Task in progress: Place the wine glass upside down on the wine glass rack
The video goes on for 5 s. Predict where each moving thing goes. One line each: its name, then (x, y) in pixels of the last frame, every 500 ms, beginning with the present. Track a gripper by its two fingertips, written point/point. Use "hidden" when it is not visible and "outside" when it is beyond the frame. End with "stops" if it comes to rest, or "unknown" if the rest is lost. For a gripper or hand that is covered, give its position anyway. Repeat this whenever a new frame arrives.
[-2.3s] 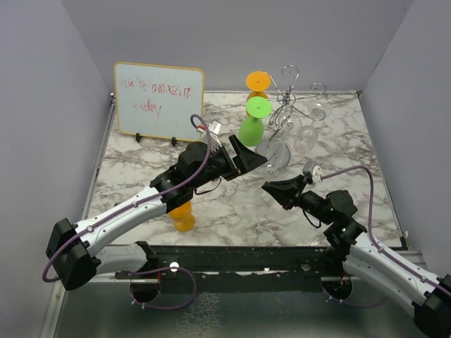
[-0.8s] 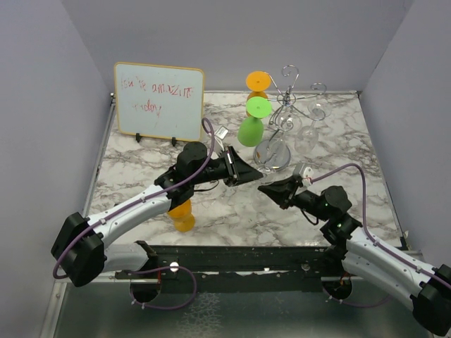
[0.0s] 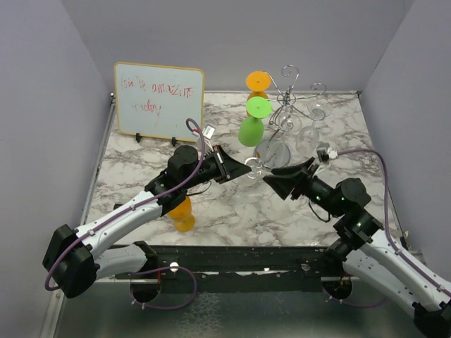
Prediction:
clear wine glass: (263, 169) (263, 164) (264, 163) (265, 161) (275, 163) (298, 172) (311, 174) (322, 163) (338, 138) (340, 99) (323, 79)
robot's left gripper: (250, 168)/(250, 168) (251, 168)/(251, 168) (252, 169)/(252, 169) (251, 168)/(253, 167) (242, 170)/(252, 166) (232, 171)/(245, 168) (229, 168)/(244, 166) stops
robot's right gripper: (265, 176)/(271, 169) (264, 164)/(270, 165) (260, 165)/(262, 167) (260, 166)/(260, 166) (278, 175)/(278, 175) (310, 176)/(310, 176) (319, 169)/(320, 169) (330, 157)/(330, 157) (346, 129)/(346, 129) (346, 80)/(347, 80) (324, 67)/(324, 67)

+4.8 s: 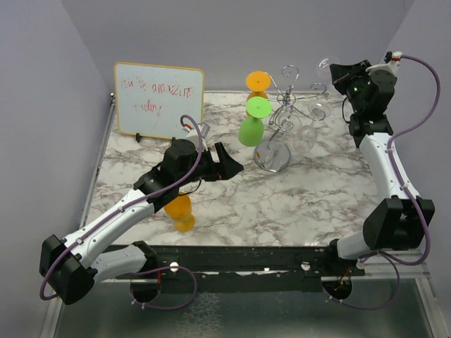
clear wine glass: (330, 77) (313, 82) (306, 87) (310, 94) (317, 98) (324, 96) (320, 99) (316, 99) stops
robot's left gripper: (226, 168)/(243, 167) (226, 168)/(243, 167) (226, 168)/(243, 166) (226, 167)/(242, 166) (226, 167)/(242, 166) (225, 167)/(242, 166) (225, 167)/(242, 166) (221, 169)/(239, 168) (196, 169)/(218, 168) (180, 187)/(201, 187) (188, 202)/(196, 203)
robot's right gripper: (333, 66)/(333, 66) (316, 71)/(316, 71) (311, 77)/(311, 77) (313, 80)/(313, 81) (321, 82)/(321, 82) (326, 81)/(327, 81) (322, 79)/(325, 82) (323, 77)/(329, 82) (332, 77)/(341, 82) (338, 101)/(347, 106) (336, 118)/(344, 124)

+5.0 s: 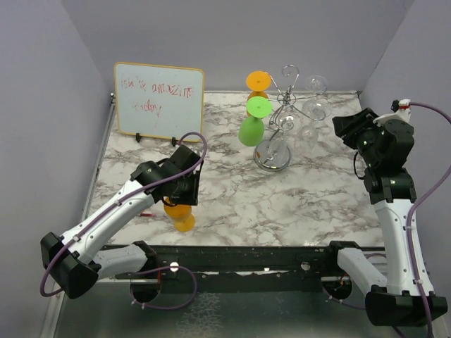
orange wine glass: (180, 211) (196, 204) (221, 186) (248, 184) (262, 188) (277, 192) (283, 189) (284, 187) (287, 188) (289, 186) (299, 181)
robot's left gripper: (188, 202)/(196, 203) (204, 198)/(204, 198) (226, 179)/(226, 179) (248, 182)/(248, 182) (260, 189)/(260, 189) (276, 194)/(276, 194) (282, 192)/(282, 192) (285, 191)/(285, 191) (287, 194)/(287, 194) (278, 198)/(287, 204) (263, 189)/(281, 200)
robot's right gripper: (336, 118)/(344, 124) (338, 132)/(346, 139) (341, 147)/(348, 157) (308, 177)/(310, 188) (296, 190)/(295, 197) (295, 190)/(294, 198) (296, 190)/(294, 198) (296, 186)/(295, 194) (296, 187)/(295, 191) (297, 185)/(297, 186) (312, 168)/(312, 168)

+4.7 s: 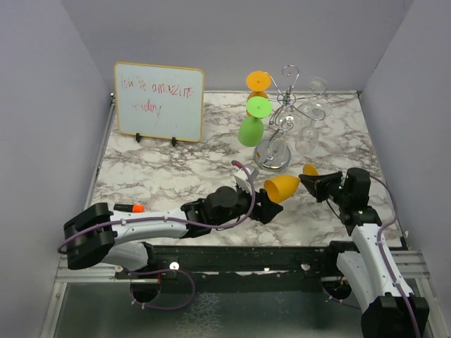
orange wine glass: (289, 184) (304, 180) (322, 163) (311, 171) (304, 181) (303, 183) (286, 163) (256, 129) (232, 94) (250, 56) (266, 46)
robot's left gripper: (267, 198)/(282, 207) (266, 184)/(286, 194) (280, 168)/(300, 178) (294, 155)/(309, 155) (303, 165)/(309, 164) (306, 169)/(306, 169) (295, 161)/(295, 161) (254, 137)/(254, 137) (235, 87)/(235, 87) (253, 40)/(253, 40) (278, 40)/(278, 40)
robot's right gripper: (301, 177)/(301, 178) (318, 166)/(318, 167) (333, 150)/(333, 150) (316, 162)/(316, 162) (304, 175)/(304, 174) (303, 177)/(303, 177) (300, 186)/(308, 170) (301, 185)/(310, 168) stops

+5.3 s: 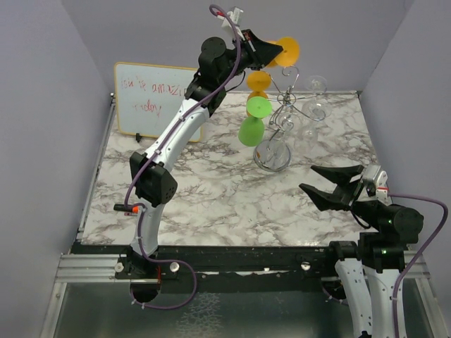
orange wine glass: (277, 54) (277, 58) (278, 64) (278, 68) (278, 73) (279, 76) (288, 81) (291, 80) (293, 76) (294, 74) (294, 73)
robot's left gripper: (279, 46)/(279, 46) (277, 47)/(277, 47) (276, 52)/(276, 52) (276, 55)/(276, 55) (276, 58)/(276, 58) (278, 62)/(278, 62) (286, 67)/(286, 67) (290, 64)/(290, 64) (293, 62)/(293, 62) stops

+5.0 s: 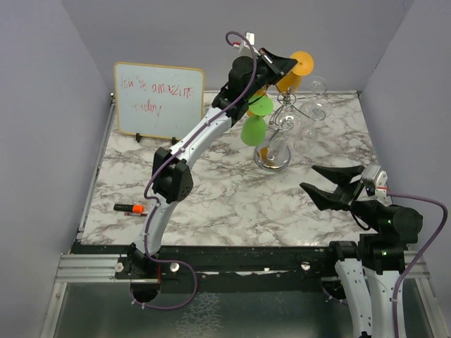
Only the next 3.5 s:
orange wine glass: (294, 73) (291, 73) (288, 71) (285, 74) (284, 76) (282, 80) (282, 84) (284, 86)
robot's left gripper: (293, 59)/(293, 59) (291, 59)/(291, 59) (288, 57)/(288, 57) (285, 59)/(285, 59) (284, 61)/(284, 61) (279, 65)/(281, 64) (274, 58)/(278, 56) (245, 78)/(260, 73)
robot's right gripper: (302, 181)/(313, 165) (302, 182)/(313, 166) (303, 181)/(313, 165) (303, 181)/(313, 165) (303, 181)/(313, 165) (303, 181)/(313, 166) (303, 182)/(313, 166) (317, 166)/(331, 155)

